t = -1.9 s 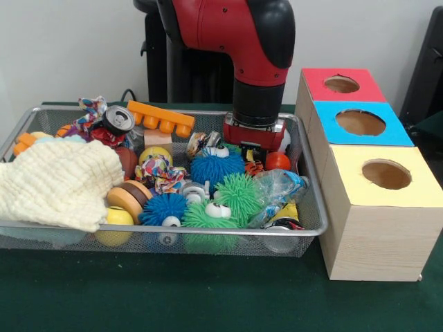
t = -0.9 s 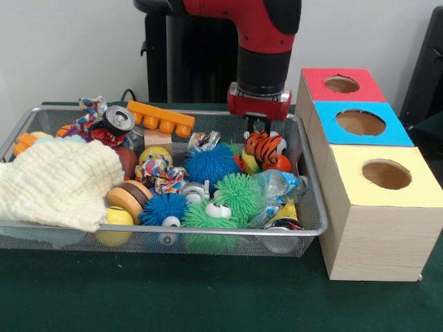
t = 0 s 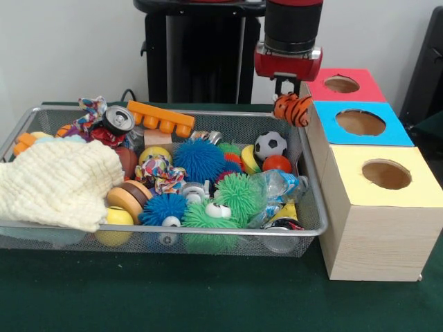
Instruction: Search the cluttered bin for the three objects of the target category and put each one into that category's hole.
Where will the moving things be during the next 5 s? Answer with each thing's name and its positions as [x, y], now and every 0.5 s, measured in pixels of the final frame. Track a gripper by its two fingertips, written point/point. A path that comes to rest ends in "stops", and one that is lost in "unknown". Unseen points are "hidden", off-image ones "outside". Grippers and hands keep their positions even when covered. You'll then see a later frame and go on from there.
orange striped plush tiger: [292, 109] [319, 94] [330, 82] [341, 65] [351, 61] [342, 74] [336, 79] [336, 80] [336, 79] [338, 79] [351, 72]
gripper: [280, 114]/[276, 113] [309, 98]/[305, 97] [321, 85]/[317, 85] [329, 71]/[325, 70] [342, 63]/[338, 63] [334, 74]/[331, 74] [325, 83]/[322, 82] [326, 83]/[322, 82] [326, 83]/[323, 82] [328, 82]/[325, 82] [341, 77]/[337, 76]

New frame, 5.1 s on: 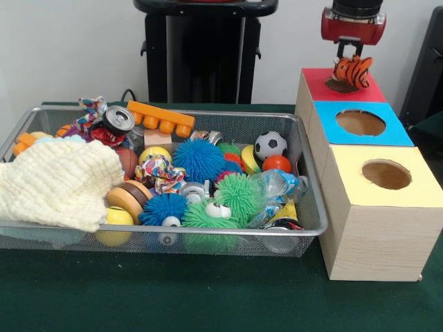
orange striped plush tiger: [352, 71] [354, 68] [341, 79] stops
gripper: [341, 77]/[337, 76] [344, 71]/[340, 71] [332, 82]/[328, 81] [332, 83]/[328, 82] [332, 83]/[328, 82] [332, 83]/[328, 82] [332, 83]/[328, 82] [332, 83]/[328, 82] [337, 84]/[331, 83] [348, 86]/[326, 83] [349, 86]/[326, 83]

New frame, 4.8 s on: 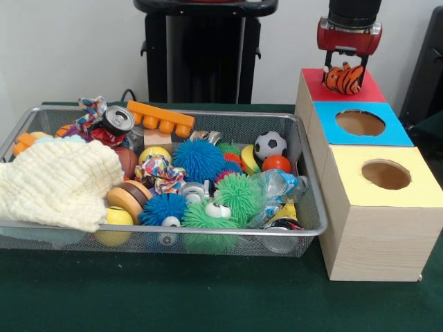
gripper: [349, 86]/[326, 83] [349, 85]/[327, 83] [349, 84]/[327, 81] [355, 56]/[333, 54] [368, 17]/[344, 16] [366, 34]/[341, 32] [332, 78]/[319, 75] [327, 78]/[327, 78] [338, 66]/[338, 66] [360, 46]/[360, 46] [350, 45]/[350, 45]

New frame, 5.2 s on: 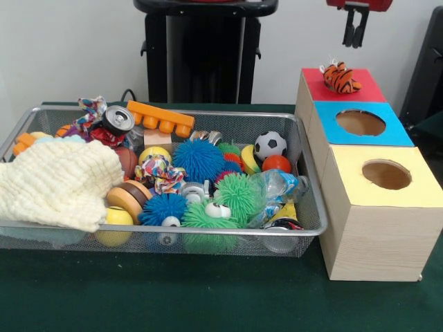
gripper: [345, 45]/[345, 45] [345, 46]/[345, 46] [338, 62]/[338, 62] [333, 78]/[333, 78] [335, 83]/[335, 83] [325, 105]/[325, 105] [332, 94]/[332, 94] [344, 58]/[344, 58] [331, 61]/[331, 61] [274, 80]/[274, 80] [237, 97]/[237, 97]

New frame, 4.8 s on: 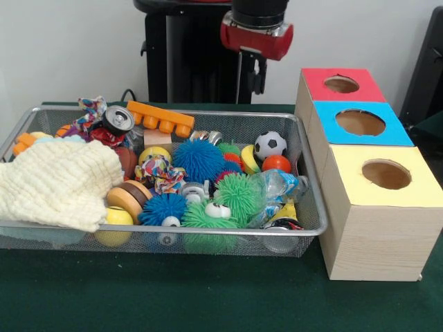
crushed red soda can: [112, 127] [112, 127] [112, 127] [112, 127] [106, 125] [101, 121] [109, 126] [111, 128] [108, 131] [113, 120] [118, 119]
long orange toy brick: [161, 118] [161, 118] [161, 118] [161, 118] [161, 118] [161, 118] [161, 118] [161, 118] [163, 119] [167, 118] [170, 118]
gripper: [251, 90]/[251, 90] [216, 107]/[216, 107] [174, 120]/[174, 120] [148, 123]/[148, 123] [129, 121]/[129, 121] [106, 119]/[106, 119] [101, 106]/[101, 106] [101, 109]/[101, 109] [85, 123]/[85, 123] [83, 138]/[83, 138] [87, 151]/[87, 151]

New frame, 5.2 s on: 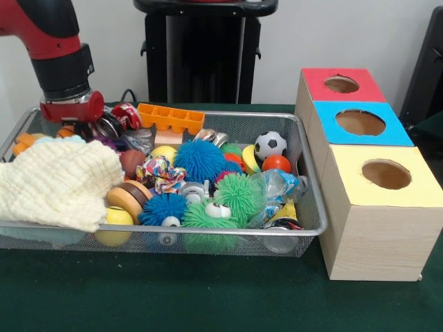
crushed red soda can: [118, 121] [118, 124] [117, 126] [118, 129] [119, 130] [119, 130] [120, 134] [118, 139] [110, 137] [104, 136] [104, 138]
pale yellow cloth: [58, 185] [58, 185] [58, 185] [58, 185] [58, 185] [58, 185] [58, 186] [58, 187] [57, 187] [55, 187] [46, 191]
crumpled multicoloured wrapper: [98, 120] [100, 119] [100, 119] [100, 120] [101, 120] [102, 120] [101, 121] [102, 121] [103, 121] [107, 121] [109, 122]
gripper: [94, 158]/[82, 158] [95, 160]/[76, 160] [97, 167]/[78, 167] [96, 169]/[77, 169] [97, 170]/[77, 171] [93, 175]/[72, 177] [87, 182]/[66, 184] [85, 187]/[64, 189] [77, 178]/[55, 179] [52, 175]/[28, 175] [20, 163]/outside

